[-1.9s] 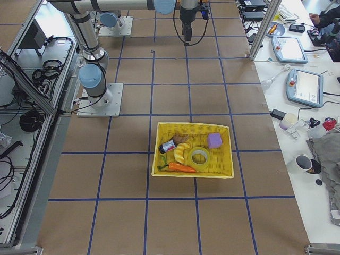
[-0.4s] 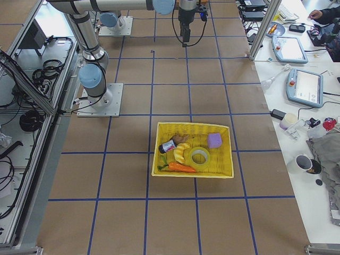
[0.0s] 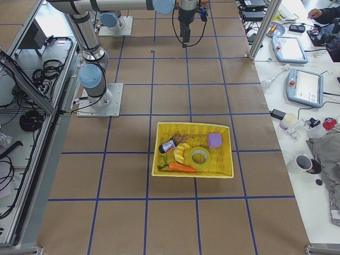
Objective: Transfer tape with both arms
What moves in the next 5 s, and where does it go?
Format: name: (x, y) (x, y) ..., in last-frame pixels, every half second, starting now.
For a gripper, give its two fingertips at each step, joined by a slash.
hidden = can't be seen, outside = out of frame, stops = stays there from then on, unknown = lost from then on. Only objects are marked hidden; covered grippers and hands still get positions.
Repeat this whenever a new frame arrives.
robot's right gripper: (182, 37)/(184, 47) (182, 39)/(184, 49) (182, 37)/(184, 47) (182, 34)/(184, 45) (186, 41)/(191, 52) (195, 81)/(205, 93) (196, 122)/(207, 135) (195, 142)/(205, 155) (194, 146)/(203, 159) (196, 151)/(199, 156) (195, 150)/(197, 153)

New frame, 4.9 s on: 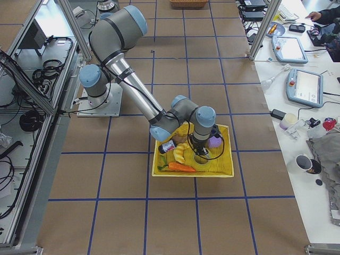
yellow tape roll: (200, 158) (199, 156) (201, 137) (204, 116) (206, 95) (202, 78) (198, 61) (196, 55) stops
robot's right gripper: (195, 151)/(197, 154) (193, 149)/(196, 152) (192, 144)/(194, 147) (194, 127)/(196, 130) (201, 84)/(203, 87) (199, 56)/(200, 58) (197, 49)/(196, 51) (196, 50)/(196, 52) (196, 44)/(195, 50) (199, 38)/(199, 47) (192, 34)/(193, 44)

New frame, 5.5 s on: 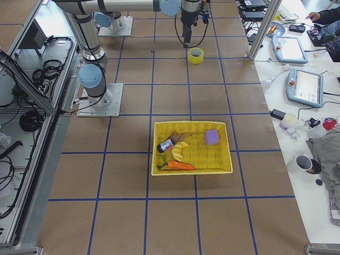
yellow tape roll: (195, 56) (195, 56) (195, 56) (197, 48) (200, 34) hidden hidden hidden hidden hidden hidden
robot's left gripper: (195, 21)/(196, 27) (196, 38)/(197, 45) (195, 47)/(196, 54) (195, 50)/(195, 52) (199, 32)/(199, 34) (198, 2)/(198, 3) outside outside outside outside outside

